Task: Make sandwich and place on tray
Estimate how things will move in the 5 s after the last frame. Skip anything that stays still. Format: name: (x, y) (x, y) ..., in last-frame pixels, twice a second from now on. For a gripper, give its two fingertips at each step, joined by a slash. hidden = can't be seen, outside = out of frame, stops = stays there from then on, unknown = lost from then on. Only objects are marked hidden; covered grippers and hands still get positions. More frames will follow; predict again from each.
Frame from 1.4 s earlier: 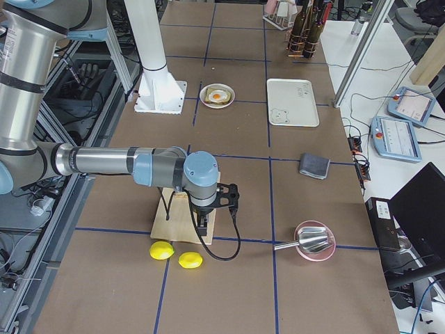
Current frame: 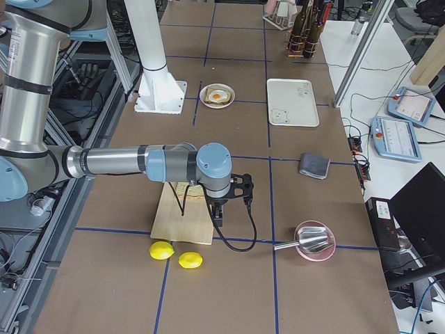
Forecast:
plain bread slice: (191, 189) (191, 189) (191, 189) (191, 189) (191, 189) (191, 189) (191, 189) (191, 189) (192, 182) (194, 172) (196, 161)
robot's right gripper: (219, 195)/(219, 220) (222, 184)/(224, 207) (215, 182)/(214, 203) (207, 181)/(207, 199) (200, 185)/(199, 198) (195, 187)/(195, 199) (194, 189)/(194, 200) (194, 190)/(194, 200) (194, 193)/(194, 198) (194, 191)/(194, 193) (197, 167)/(197, 168)

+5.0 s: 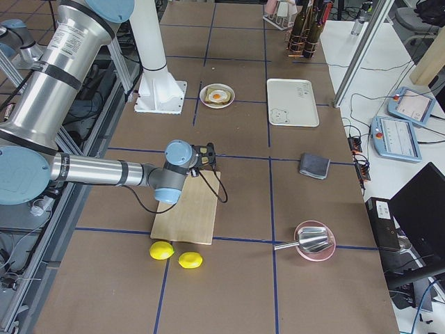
plain bread slice: (196, 160) (202, 137) (209, 113) (215, 90) stops
robot's left gripper: outside outside outside outside outside outside outside outside outside outside (261, 8)/(255, 10)
robot's right gripper: (197, 164)/(198, 165) (215, 129)/(215, 130) (223, 103)/(223, 104) (217, 93)/(217, 94) (216, 94)/(216, 95) (217, 96)/(217, 97) (221, 91)/(221, 100) (234, 88)/(233, 103) (251, 108)/(254, 123) (253, 150)/(259, 167) (228, 191)/(233, 214)

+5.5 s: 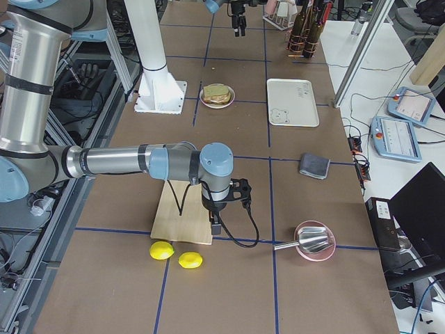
plain bread slice: (216, 91) (216, 91) (216, 91) (216, 91) (216, 91) (217, 92) (224, 91) (248, 89) (273, 86) (285, 87) (289, 91)
round white plate: (217, 96) (217, 96) (217, 96) (217, 96) (217, 96) (218, 96) (225, 96) (249, 93) (273, 90) (286, 91) (290, 95)
bread slice with fried egg: (218, 96) (218, 96) (218, 96) (218, 96) (218, 96) (218, 96) (226, 96) (250, 93) (274, 91) (287, 92) (290, 96)
robot's left gripper: (244, 37)/(238, 38) (229, 62)/(227, 65) (224, 78)/(224, 81) (223, 84)/(223, 87) (221, 87)/(221, 88) (221, 87)/(220, 88) (221, 86)/(221, 86) (239, 78)/(239, 78) (271, 76)/(271, 76) (289, 83)/(289, 83) (291, 85)/(292, 87)
robot's right gripper: (213, 207)/(215, 231) (211, 211)/(213, 235) (210, 213)/(212, 237) (210, 213)/(212, 237) (210, 214)/(211, 238) stops

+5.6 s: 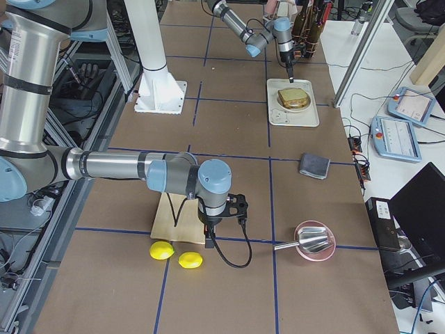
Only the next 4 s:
robot's left gripper: (292, 79)/(292, 83) (279, 58)/(279, 64) (268, 20)/(265, 27) outside/(252, 3) outside stops

